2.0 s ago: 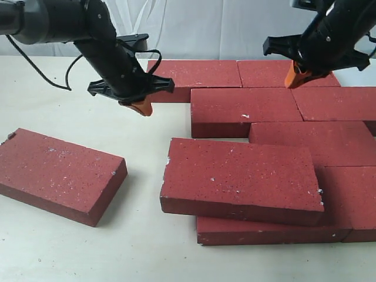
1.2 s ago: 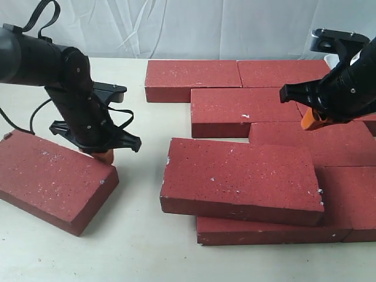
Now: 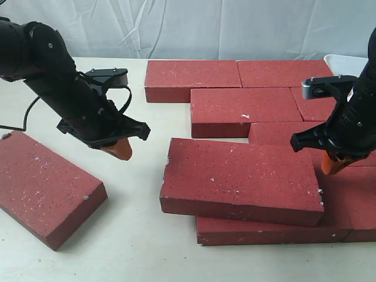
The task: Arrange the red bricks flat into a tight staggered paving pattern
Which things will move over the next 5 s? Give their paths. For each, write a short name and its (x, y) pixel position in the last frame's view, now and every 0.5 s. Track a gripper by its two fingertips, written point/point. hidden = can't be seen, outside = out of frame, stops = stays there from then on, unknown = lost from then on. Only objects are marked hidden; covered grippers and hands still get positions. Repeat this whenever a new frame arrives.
red brick: (241, 181) (229, 180) (218, 169) (177, 147) (158, 146) (151, 148) (147, 150) (146, 151) (146, 151) (146, 151) (167, 153)
robot's left gripper: (130, 157)/(131, 157) (154, 170)/(154, 171) (144, 170)/(144, 170) (109, 132)/(109, 132) (98, 149)/(98, 149) (93, 148)/(94, 148) (79, 141)/(79, 141) (83, 141)/(83, 141) (84, 141)/(84, 141) (86, 150)/(86, 150) (107, 155)/(107, 155)
robot's right gripper: (327, 171)/(327, 171) (307, 176)/(307, 176) (279, 150)/(279, 150) (224, 95)/(224, 95) (212, 134)/(212, 134) (212, 135)/(212, 135) (212, 139)/(212, 139) (211, 131)/(211, 131) (233, 129)/(233, 129) stops

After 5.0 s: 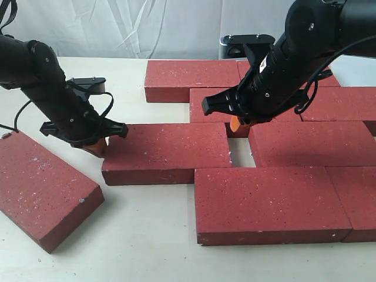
red brick: (167, 153) (176, 153) (188, 153) (195, 153) stops
robot's left gripper: (107, 155)/(107, 155) (118, 156)/(118, 156) (126, 154)/(127, 154) (134, 157)/(134, 157) (138, 165)/(138, 165) (127, 156)/(127, 156) (131, 162)/(131, 162) (138, 168)/(139, 168) (126, 160)/(126, 160) (137, 163)/(137, 163) (136, 163)/(136, 163)

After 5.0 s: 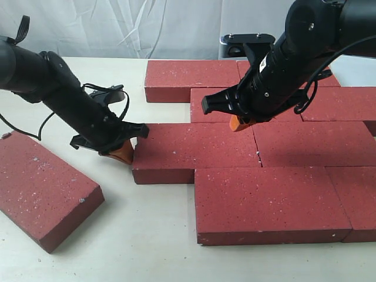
red brick: (34, 189) (34, 189) (34, 189) (34, 189) (34, 189) (34, 187) (47, 155) (55, 147) (55, 147) (55, 147) (69, 132)
robot's left gripper: (136, 163)/(136, 163) (133, 164)/(133, 164) (100, 123)/(100, 123) (50, 98)/(50, 98) (34, 176)/(35, 176) (35, 179)/(35, 179) (58, 142)/(58, 142) (66, 129)/(66, 129) (47, 130)/(47, 131) (48, 165)/(48, 165) (64, 146)/(64, 146)

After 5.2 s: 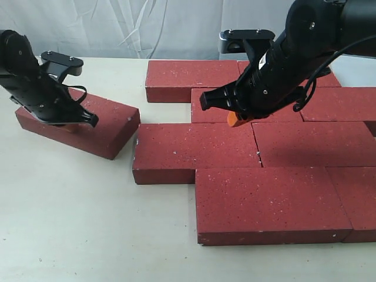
red brick: (79, 122) (86, 114) (86, 114) (86, 114) (86, 114) (86, 112) (87, 111) (88, 110) (89, 109) (93, 110) (100, 111)
robot's left gripper: (78, 130)/(78, 131) (87, 119)/(87, 119) (47, 60)/(47, 60) outside (7, 97)/(8, 97) (24, 100)/(24, 100) (25, 99)/(26, 99) (29, 101)/(29, 101) (31, 101)/(31, 101) (36, 106)/(36, 106) (42, 109)/(42, 109)
robot's right gripper: (230, 124)/(230, 124) (230, 124)/(230, 124) (223, 123)/(223, 123) (142, 103)/(142, 103) (108, 139)/(108, 139) (106, 141)/(106, 141) (117, 132)/(117, 132) (121, 127)/(121, 127) (124, 91)/(124, 91) (148, 92)/(148, 92) (150, 96)/(150, 96)

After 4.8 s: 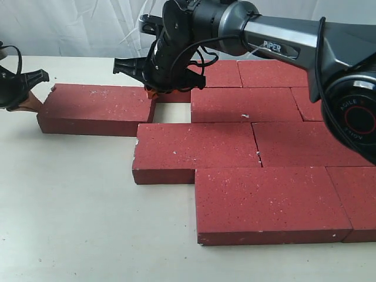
red brick: (97, 110) (104, 112) (132, 112) (135, 112) stops
robot's left gripper: (40, 107)/(40, 107) (47, 110)/(47, 110) (76, 109)/(76, 108) (81, 109)/(81, 108) (84, 111)/(84, 111) (79, 111)/(79, 111) (70, 118)/(70, 118) (56, 109)/(57, 109) (63, 106)/(63, 106) (88, 112)/(88, 112) (91, 111)/(91, 111)
robot's right gripper: (149, 95)/(149, 95) (150, 98)/(150, 98) (151, 99)/(151, 99) (151, 98)/(151, 98) (150, 98)/(150, 98) (151, 99)/(151, 99) (157, 105)/(157, 105) (166, 108)/(166, 108) (172, 106)/(172, 106) (213, 114)/(213, 114) (317, 111)/(317, 111)

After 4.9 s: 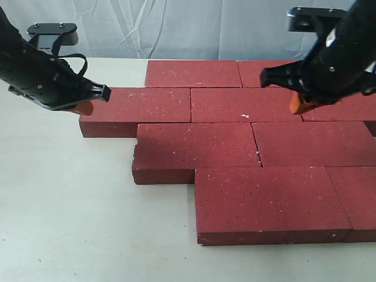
robot's left gripper: (91, 111)/(91, 111) (87, 97)/(87, 97) (77, 80)/(77, 80) (77, 79)/(77, 79) (77, 78)/(77, 79) (75, 76)/(76, 76) stops
robot's right gripper: (298, 110)/(298, 110) (347, 115)/(347, 115) outside outside outside outside outside outside outside stops

